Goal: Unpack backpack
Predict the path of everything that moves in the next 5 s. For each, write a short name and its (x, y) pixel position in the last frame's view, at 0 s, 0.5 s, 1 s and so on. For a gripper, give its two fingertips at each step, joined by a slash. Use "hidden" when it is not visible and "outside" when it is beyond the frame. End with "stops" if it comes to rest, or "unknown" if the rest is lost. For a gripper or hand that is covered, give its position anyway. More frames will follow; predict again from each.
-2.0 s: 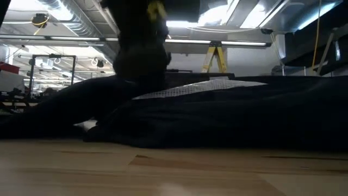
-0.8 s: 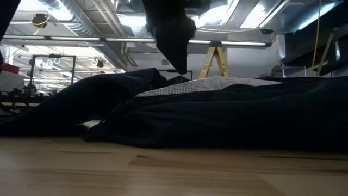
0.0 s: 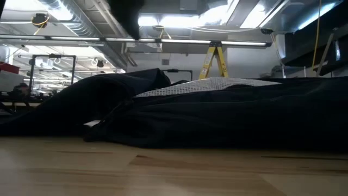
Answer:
coiled black cable: hidden hidden hidden hidden hidden hidden hidden hidden (167, 37) (220, 46) (228, 57)
left gripper: (138, 40)/(134, 37) (83, 64)/(65, 54) (46, 93)/(71, 91) (51, 105)/(82, 103) (44, 119)/(78, 117) (59, 119)/(72, 118) (81, 109)/(85, 108) (125, 70)/(125, 68) (172, 41)/(167, 38) (225, 56)/(221, 52) (233, 66)/(228, 63)

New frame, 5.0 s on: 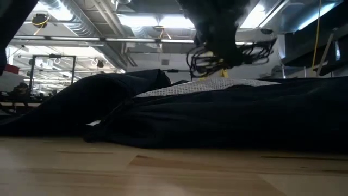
coiled black cable: (228, 57) (229, 70) (231, 74) (224, 81) stops
left gripper: (233, 66)/(228, 63) (235, 81)/(231, 78) (242, 83)/(236, 79) (247, 69)/(241, 65) outside outside (21, 120)/(39, 109) (25, 121)/(44, 111) (34, 123)/(49, 115) (43, 122)/(50, 117) (51, 106)/(57, 103)

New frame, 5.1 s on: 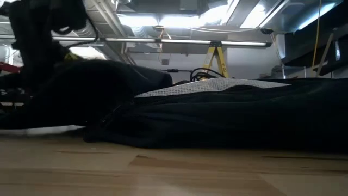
dark navy backpack: (198, 108) (207, 101) (223, 106) (227, 105) (227, 107) (227, 109) (227, 109) (226, 109) (229, 110) (234, 112) (237, 113)
left gripper: (53, 103)/(59, 101) (102, 46)/(108, 44) (209, 4)/(213, 2) (273, 3)/(277, 0) (259, 12)/(269, 3) (246, 22)/(261, 7) (114, 71)/(122, 65) (98, 122)/(109, 114) (109, 123)/(119, 114) (139, 105)/(148, 94) (137, 68)/(152, 60)
right gripper: outside outside outside outside outside outside (274, 33)/(263, 17) (166, 72)/(150, 55) (152, 95)/(146, 81) (201, 122)/(197, 108) (238, 121)/(235, 108)

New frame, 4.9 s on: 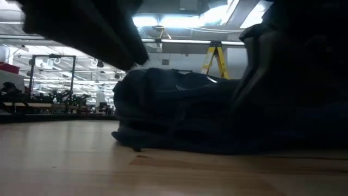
dark navy backpack: (237, 113) (239, 113) (241, 114) (242, 115) (242, 116) (243, 116) (244, 117) (246, 117) (248, 117) (248, 117) (250, 115)
left gripper: (129, 70)/(146, 62) (166, 63)/(178, 54) (191, 88)/(196, 81) (192, 104)/(200, 90) (180, 114)/(193, 81) (187, 119)/(201, 97) (195, 124)/(210, 114) (207, 115)/(219, 108) (220, 107)/(228, 101) (208, 108)/(216, 102) (226, 104)/(233, 98)
right gripper: (232, 123)/(228, 111) (265, 112)/(262, 99) (286, 103)/(284, 92) (300, 106)/(295, 93) (299, 103)/(288, 85) (280, 84)/(266, 77) (261, 66)/(244, 69) outside outside (279, 111)/(247, 107) outside

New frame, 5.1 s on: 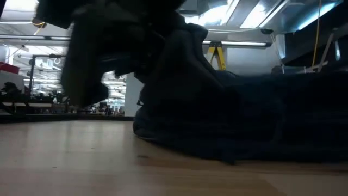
dark navy backpack: (251, 115) (258, 112) (262, 110) (263, 110) stops
left gripper: (231, 102)/(238, 97) (244, 95)/(248, 90) (253, 94)/(257, 90) (257, 90)/(261, 85) (260, 85)/(263, 81) (261, 81)/(264, 76) (261, 81)/(264, 76) (261, 81)/(264, 76) (261, 80)/(264, 76) (262, 79)/(265, 74) (242, 86)/(247, 78)
right gripper: outside outside outside outside outside (310, 84)/(306, 76) outside (306, 80)/(301, 71) (322, 82)/(318, 73) outside outside

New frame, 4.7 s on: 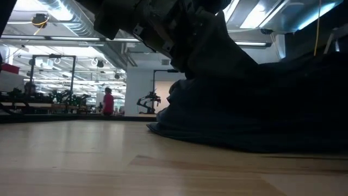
left gripper: (262, 77)/(265, 73) (228, 93)/(235, 82) (254, 62)/(260, 52) (250, 75)/(258, 61) (247, 89)/(256, 70) (235, 98)/(247, 75) (231, 102)/(243, 85) (230, 100)/(241, 84) (228, 99)/(239, 83) (226, 95)/(236, 81) (223, 89)/(232, 79)
right gripper: outside outside outside outside outside (327, 95)/(324, 83) (302, 95)/(299, 84) (299, 86)/(296, 76) (296, 77)/(293, 67) outside outside

